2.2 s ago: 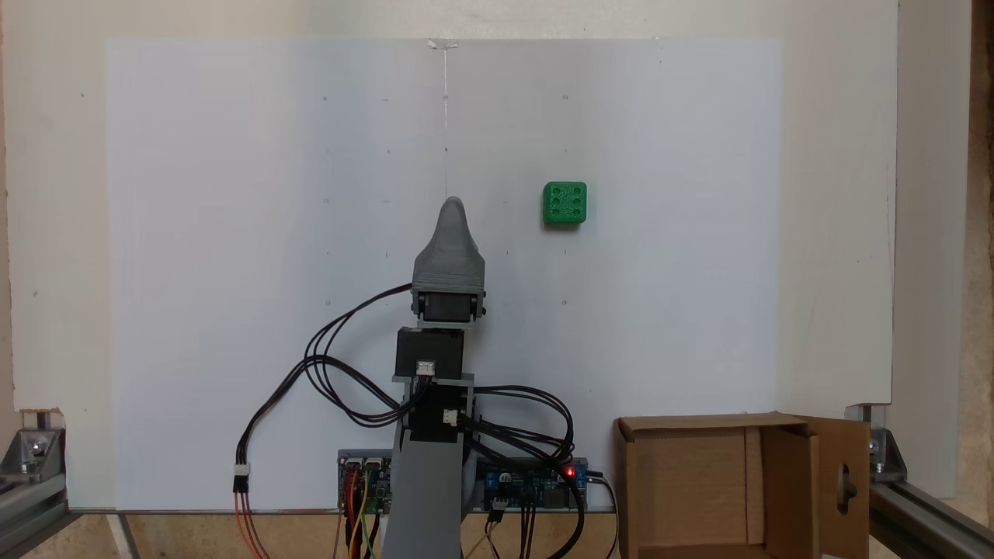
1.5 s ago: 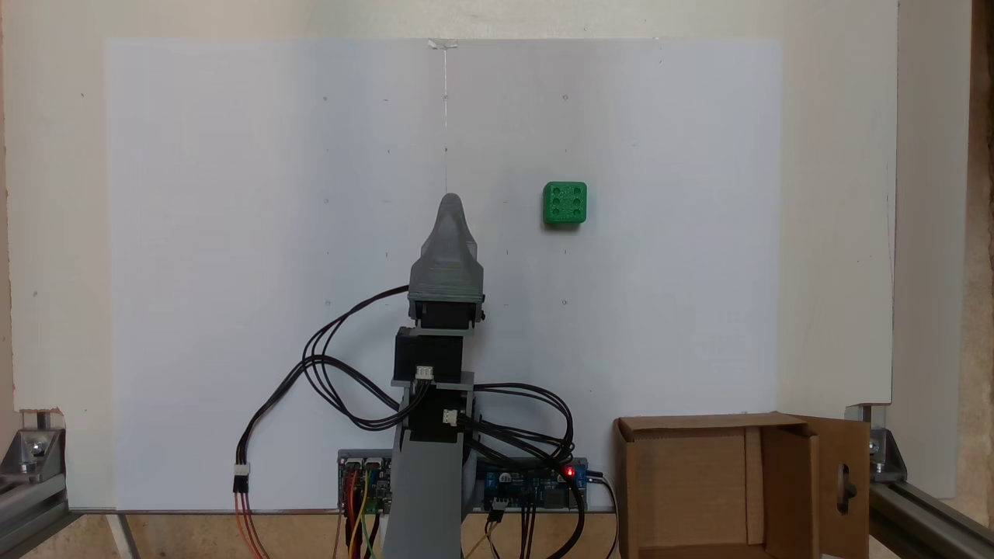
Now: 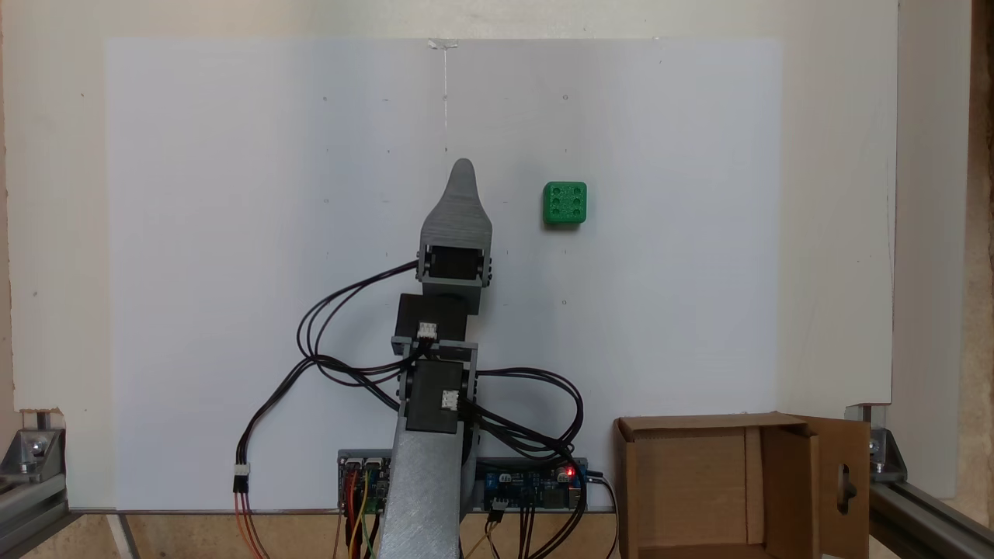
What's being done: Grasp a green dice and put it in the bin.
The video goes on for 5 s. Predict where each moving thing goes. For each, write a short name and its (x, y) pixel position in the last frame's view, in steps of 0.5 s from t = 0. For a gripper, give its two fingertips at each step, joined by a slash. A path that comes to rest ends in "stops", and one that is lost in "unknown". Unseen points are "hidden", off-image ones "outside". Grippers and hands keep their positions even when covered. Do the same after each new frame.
gripper: (457, 146)/(454, 175) (460, 158)/(454, 210) (482, 161)/(469, 225) (502, 163)/(483, 231) (562, 186)/(548, 254) (570, 178)/(562, 247) (574, 145)/(569, 213) (577, 138)/(572, 205) stops

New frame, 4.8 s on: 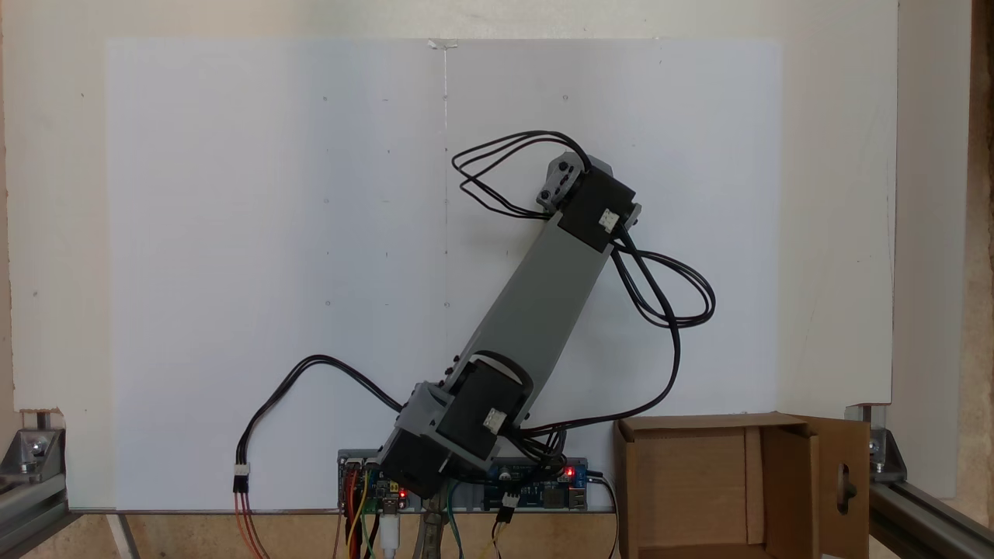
green dice: hidden hidden (565, 203) (565, 203) (565, 203) (565, 204) (563, 208) (554, 214) hidden (724, 396) (722, 431)
gripper: (576, 143)/(571, 204) (581, 143)/(575, 203) (579, 148)/(573, 207) (584, 141)/(578, 199) (583, 141)/(577, 198) (580, 146)/(574, 199) (575, 172)/(572, 201) (572, 165)/(568, 195) (580, 158)/(574, 192) (726, 281)/(699, 306) (813, 475)/(777, 480)

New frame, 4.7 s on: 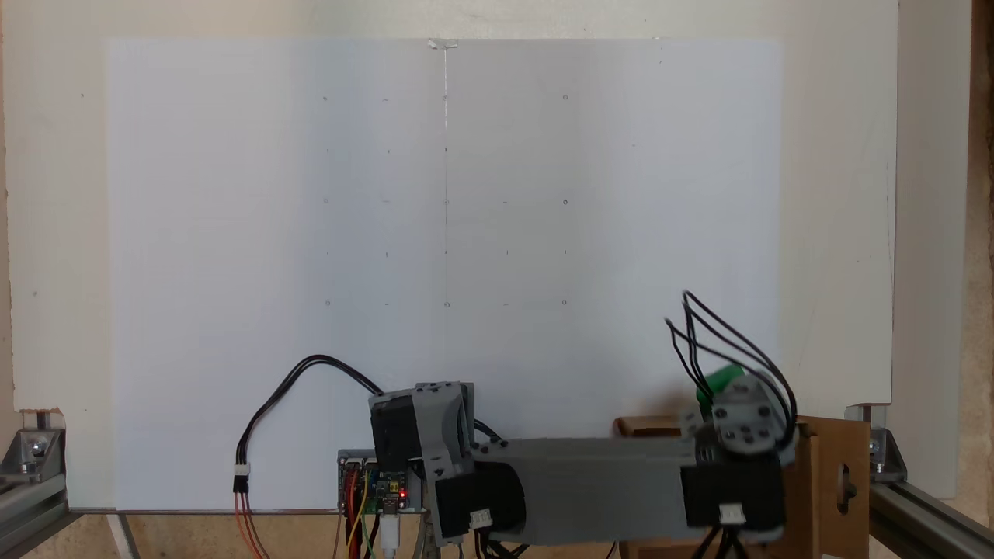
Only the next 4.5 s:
green dice: (724, 396) (721, 455) (717, 501) (713, 526) stops
gripper: (794, 379)/(759, 394) (785, 491)/(752, 496) (808, 497)/(745, 505) (878, 358)/(800, 387) (519, 71)/(512, 145) (456, 159)/(458, 214) (460, 125)/(461, 166) (425, 178)/(434, 174) (427, 226)/(435, 205) (433, 226)/(441, 209)

